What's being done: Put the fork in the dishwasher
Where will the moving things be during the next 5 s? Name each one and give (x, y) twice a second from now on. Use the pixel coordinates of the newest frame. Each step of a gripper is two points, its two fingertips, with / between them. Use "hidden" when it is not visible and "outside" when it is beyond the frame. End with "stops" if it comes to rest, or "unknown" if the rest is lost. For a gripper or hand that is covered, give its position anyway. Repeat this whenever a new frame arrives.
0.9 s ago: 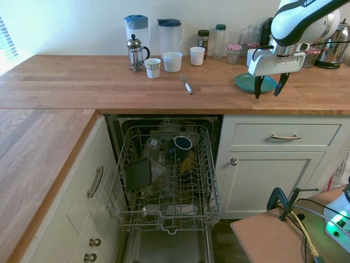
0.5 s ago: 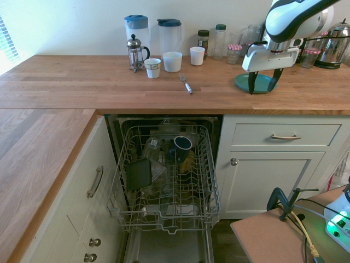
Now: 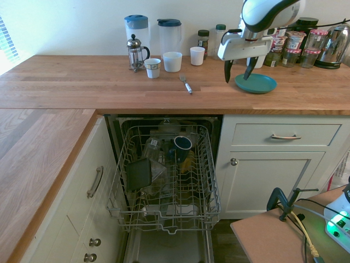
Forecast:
fork with white handle: (186, 84) (186, 84) (186, 84) (186, 84) (186, 84) (186, 84) (187, 84) (189, 81) (194, 75) (194, 81) (197, 109)
robot gripper: (227, 83)/(244, 80) (199, 78)/(217, 76) (190, 80)/(208, 79) (182, 84)/(200, 82) (180, 85)/(195, 84) (182, 85)/(193, 85) (185, 85)/(191, 84) (188, 82)/(191, 82) (192, 76)/(195, 76) (193, 82)/(196, 82) (195, 108)/(198, 107)

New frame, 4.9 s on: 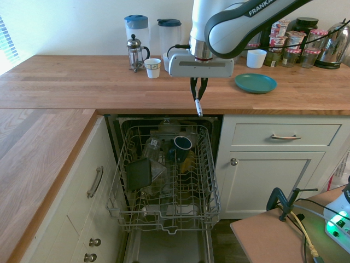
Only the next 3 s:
fork with white handle: (197, 102) (195, 127) (193, 156) (189, 178) (186, 189) (185, 197) (184, 198)
robot gripper: (195, 101)/(199, 101) (193, 126)/(196, 125) (190, 153)/(194, 153) (187, 174)/(191, 174) (183, 180)/(189, 180) (180, 175)/(191, 175) (178, 169)/(194, 169)

